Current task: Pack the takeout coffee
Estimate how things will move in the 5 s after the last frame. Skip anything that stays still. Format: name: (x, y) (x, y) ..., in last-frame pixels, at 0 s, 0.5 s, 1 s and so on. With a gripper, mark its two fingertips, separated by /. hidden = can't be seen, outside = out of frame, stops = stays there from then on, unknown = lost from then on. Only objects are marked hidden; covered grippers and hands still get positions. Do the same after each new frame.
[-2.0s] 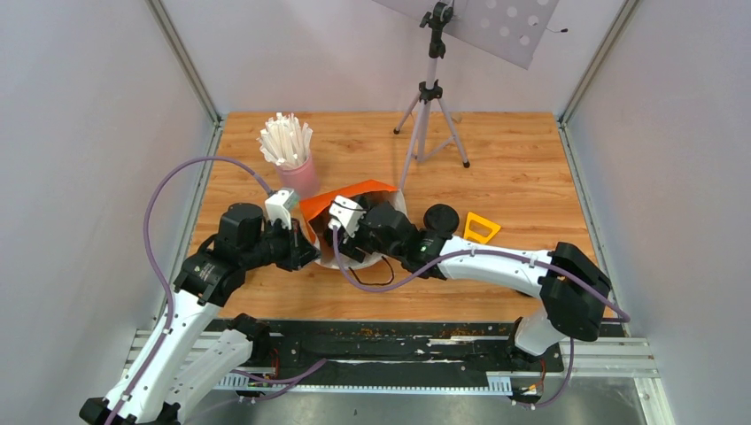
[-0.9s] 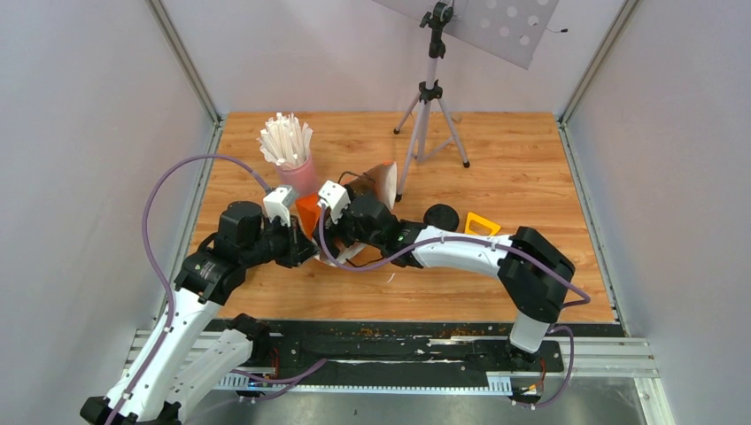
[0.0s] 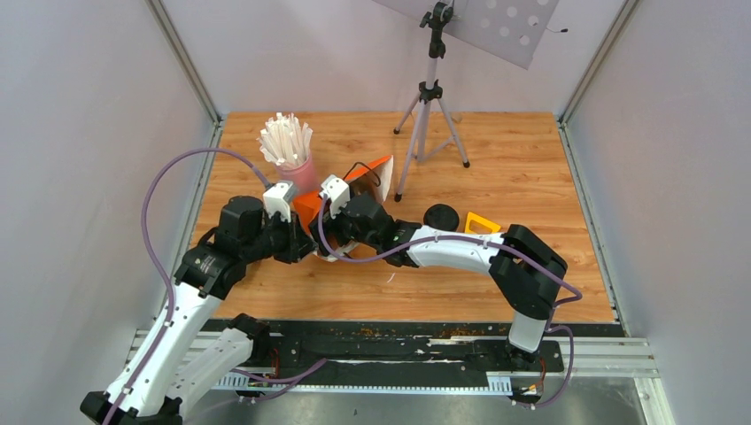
orange paper bag: (344, 208) (350, 207) (355, 206) (359, 205) (356, 205) (350, 203) (347, 197) (346, 196) (342, 200) stops
robot's left gripper: (317, 245)/(317, 245) (305, 233)/(314, 234) (305, 217)/(322, 220) (307, 218)/(326, 221) (313, 216)/(320, 217) (305, 212)/(309, 213) (298, 226)/(313, 224) (311, 226)/(327, 222) (303, 231)/(321, 226) (293, 234)/(312, 229) (305, 232)/(305, 232)
robot's right gripper: (312, 235)/(335, 211) (321, 237)/(340, 216) (326, 239)/(338, 223) (326, 236)/(335, 223) (326, 235)/(335, 221) (337, 235)/(348, 219) (330, 206)/(343, 193) (325, 204)/(337, 191) (306, 204)/(318, 191) (296, 208)/(310, 194) (304, 215)/(320, 198)

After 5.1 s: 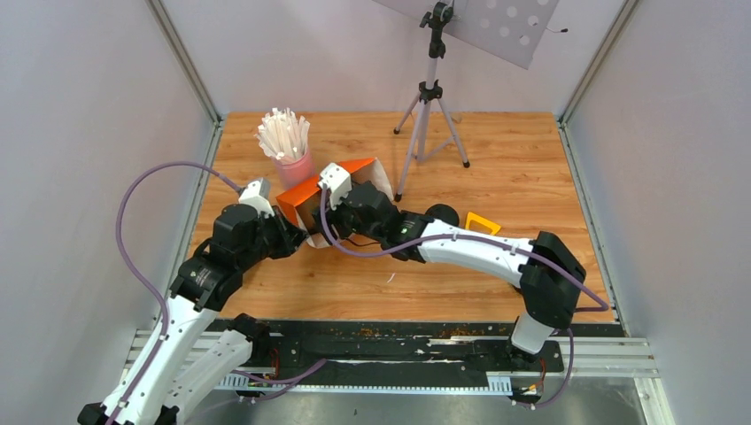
orange paper bag: (338, 202) (355, 200) (347, 210) (330, 207) (330, 201) (330, 201) (330, 201) (355, 212) (362, 212) (362, 216) (362, 222)
brown cardboard cup carrier: hidden (351, 198) (345, 211) hidden hidden hidden hidden (354, 214) (356, 212) (356, 214) hidden
robot's left gripper: (307, 232)/(307, 232) (331, 224)/(331, 224) (312, 235)/(312, 235) (290, 234)/(301, 230) (291, 241)/(309, 234) (288, 235)/(305, 226) (302, 227)/(302, 227) (324, 226)/(324, 226) (330, 229)/(330, 229) stops
robot's right gripper: (316, 222)/(333, 205) (360, 225)/(375, 207) (347, 228)/(361, 213) (330, 228)/(343, 213) (313, 215)/(326, 201) (310, 215)/(323, 200) (315, 215)/(330, 199) (344, 220)/(364, 200) (344, 229)/(367, 212) (337, 232)/(364, 213) (340, 240)/(359, 213)

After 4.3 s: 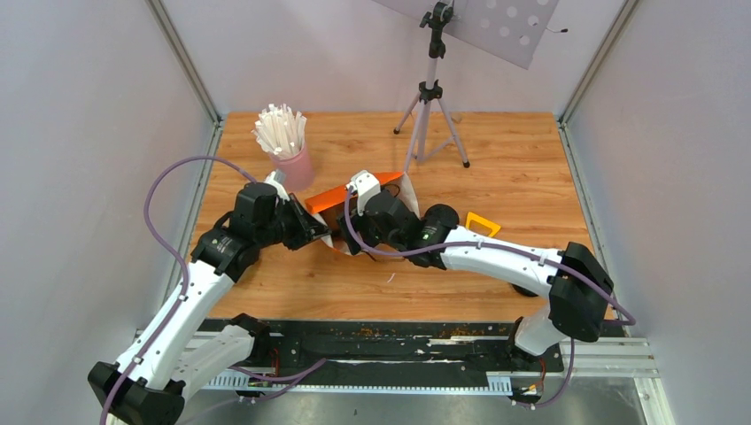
orange paper bag: (361, 214) (362, 219) (361, 221) (355, 214) (350, 205) (349, 205) (344, 204) (346, 208) (364, 207) stops
brown cardboard cup carrier: (356, 214) hidden hidden hidden hidden hidden hidden (337, 204) hidden hidden hidden
robot's right gripper: (343, 234)/(368, 217) (337, 233)/(361, 213) (339, 243)/(355, 213) (327, 234)/(353, 212) (329, 229)/(355, 205) (325, 230)/(346, 205) (319, 232)/(337, 209) (337, 235)/(351, 208) (347, 232)/(347, 205) (352, 230)/(349, 207) (370, 231)/(366, 208)

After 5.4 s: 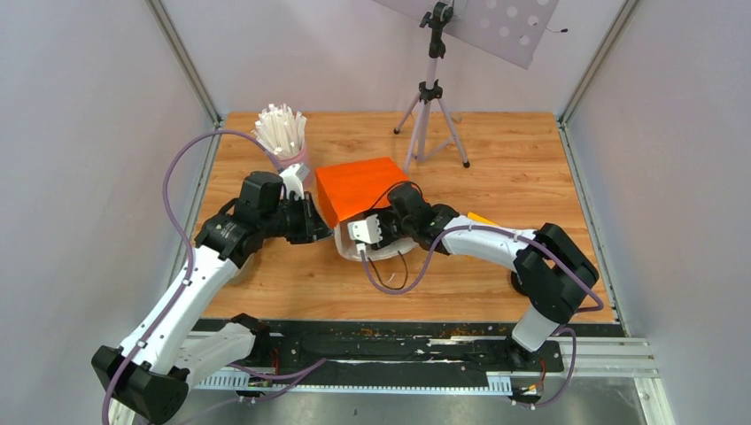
brown cardboard cup carrier: hidden hidden hidden hidden hidden (352, 195) (353, 199) (355, 206) stops
robot's left gripper: (332, 232)/(332, 232) (331, 235)/(336, 234) (327, 239)/(341, 236) (315, 225)/(333, 220) (302, 219)/(322, 210) (317, 213)/(318, 213) (320, 213)/(320, 213) (325, 229)/(325, 229) stops
robot's right gripper: (378, 227)/(375, 210) (378, 220)/(377, 219) (355, 200)/(355, 199) (326, 201)/(326, 200) (318, 197)/(318, 196) (318, 196)/(319, 195) (359, 218)/(360, 207) (363, 227)/(360, 206) (367, 228)/(361, 208) (364, 216)/(364, 215) (365, 214)/(364, 213)

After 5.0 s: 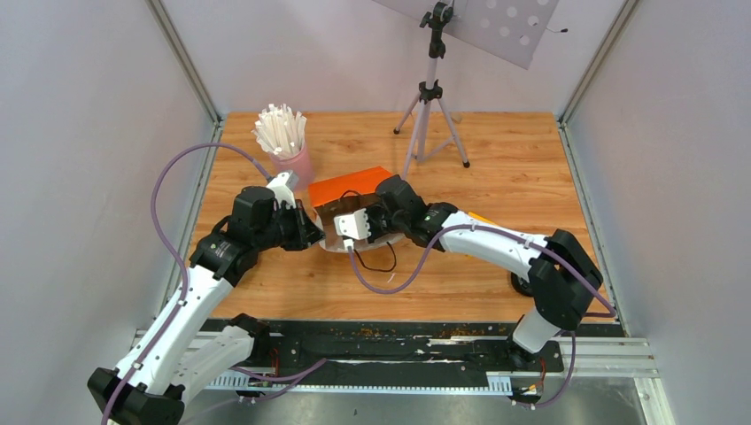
robot's right gripper: (365, 214)/(365, 213) (376, 230)/(371, 213) (374, 215)/(372, 209) (373, 215)/(372, 214) (371, 210)/(371, 207) (367, 203)/(367, 180) (368, 213)/(365, 180) (366, 218)/(358, 186) (364, 212)/(358, 189) (366, 208)/(363, 194) (371, 206)/(370, 202)

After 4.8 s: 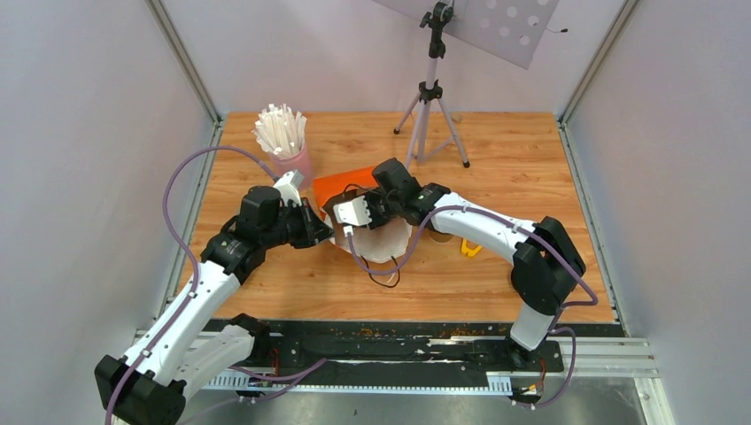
orange paper bag: (361, 214) (363, 206) (363, 205) (363, 205) (364, 204) (363, 207) (363, 203) (363, 200) (363, 201) (357, 199) (354, 198)
brown cardboard cup carrier: (358, 203) (359, 205) (359, 205) (359, 204) (359, 204) (359, 204) (359, 201) (358, 198) (356, 198) (348, 196) (341, 196)
brown and white paper cup: hidden hidden hidden hidden hidden hidden hidden (385, 236) (393, 288) (398, 300) (398, 313)
robot's left gripper: (334, 232)/(334, 232) (333, 231)/(333, 231) (333, 231)/(333, 231) (334, 231)/(334, 231) (334, 232)/(334, 232) (334, 231)/(334, 231) (334, 226)/(334, 226) (330, 220)/(330, 220) (323, 215)/(323, 215) (317, 215)/(317, 215) (314, 217)/(314, 217)
robot's right gripper: (371, 206)/(369, 199) (376, 213)/(375, 212) (375, 211)/(373, 202) (371, 210)/(369, 198) (371, 207)/(369, 198) (371, 200)/(371, 199) (368, 205)/(368, 203) (385, 203)/(385, 201) (400, 260)/(400, 259) (396, 275)/(397, 273) (406, 259)/(419, 240)

